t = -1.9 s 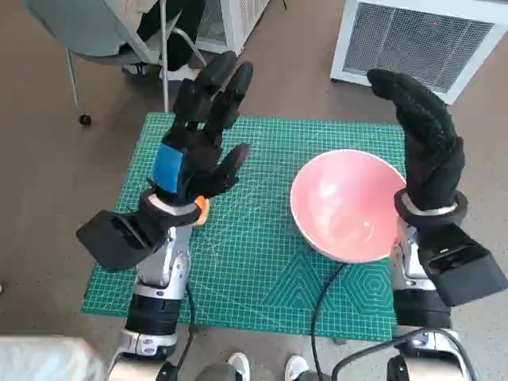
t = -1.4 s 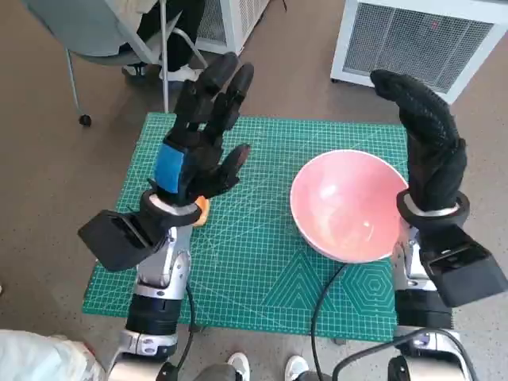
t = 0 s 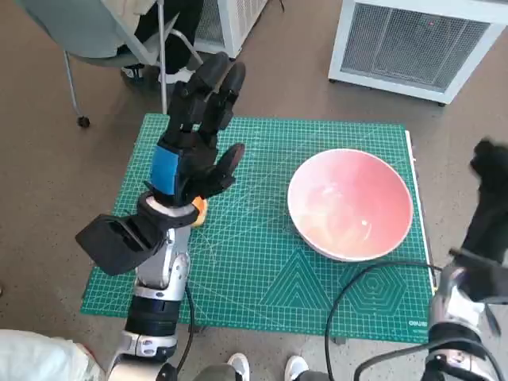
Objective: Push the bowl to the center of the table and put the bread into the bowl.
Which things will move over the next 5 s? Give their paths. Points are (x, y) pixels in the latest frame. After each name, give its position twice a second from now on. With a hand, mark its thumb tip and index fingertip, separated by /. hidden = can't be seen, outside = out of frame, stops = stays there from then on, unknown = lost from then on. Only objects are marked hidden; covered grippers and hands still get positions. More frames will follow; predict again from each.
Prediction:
pink bowl: (352, 206) (352, 206) (352, 206) (329, 200) (307, 194) (298, 192) stops
left robot hand: (240, 146)/(240, 65) (241, 148)/(240, 67) (236, 148)/(235, 69) (225, 150)/(222, 71) (214, 152)/(208, 74) (198, 157)/(185, 79) (171, 165)/(161, 91) (156, 193)/(175, 125) (158, 211)/(185, 148) (168, 217)/(196, 158) (174, 224)/(202, 172)
right robot hand: (506, 159)/(482, 145) (485, 196)/(447, 174) (444, 186)/(411, 173) (419, 167)/(386, 158) (393, 149)/(362, 143) (402, 133)/(368, 126) (442, 108)/(399, 93) (444, 127)/(363, 70) (444, 140)/(356, 76) (446, 144)/(357, 78) (447, 145)/(359, 78)

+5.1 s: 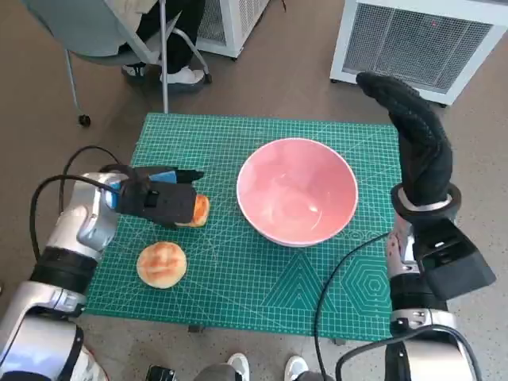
long striped bread loaf: (179, 208) (179, 208) (184, 206) (193, 150) (232, 151) (272, 153) (293, 168) (303, 193) (294, 201) (289, 206) (289, 206)
left robot hand: (175, 226)/(202, 175) (179, 229)/(206, 190) (186, 225)/(212, 195) (193, 172)/(222, 133) (229, 173)/(262, 136) (264, 174)/(302, 139) (274, 184)/(320, 143) (268, 198)/(323, 146) (198, 216)/(250, 152) (139, 248)/(183, 179) (135, 281)/(182, 216)
right robot hand: (448, 145)/(360, 78) (446, 145)/(359, 78) (442, 144)/(356, 79) (442, 144)/(357, 79) (445, 147)/(360, 81) (447, 150)/(362, 82) (450, 153)/(365, 84) (452, 157)/(368, 87) (453, 157)/(370, 88) (450, 156)/(366, 90) (440, 149)/(355, 91)

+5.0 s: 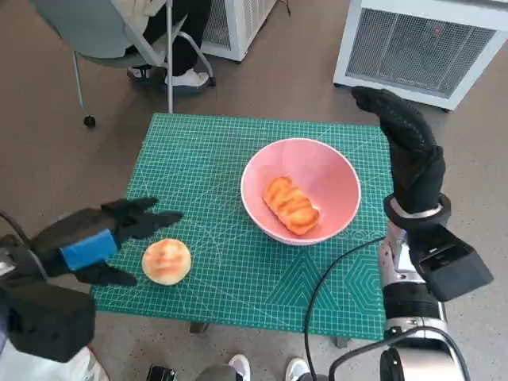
round bread bun: (162, 264) (162, 264) (163, 262) (176, 241) (204, 191) (232, 140) (262, 123) (295, 155) (311, 178) (313, 189) (313, 189)
left robot hand: (135, 281)/(182, 216) (145, 289)/(189, 229) (157, 286)/(195, 237) (176, 265)/(210, 224) (205, 216)/(239, 177) (234, 167)/(268, 131) (262, 149)/(299, 115) (290, 176)/(331, 144) (304, 187)/(347, 143) (295, 161)/(315, 90) (273, 130)/(262, 33)
right robot hand: (440, 149)/(355, 91) (439, 144)/(352, 87) (441, 144)/(353, 87) (444, 144)/(355, 86) (445, 143)/(356, 85) (447, 143)/(357, 85) (449, 143)/(360, 84) (452, 144)/(364, 82) (460, 145)/(371, 80) (478, 137)/(382, 68) (490, 124)/(386, 52)

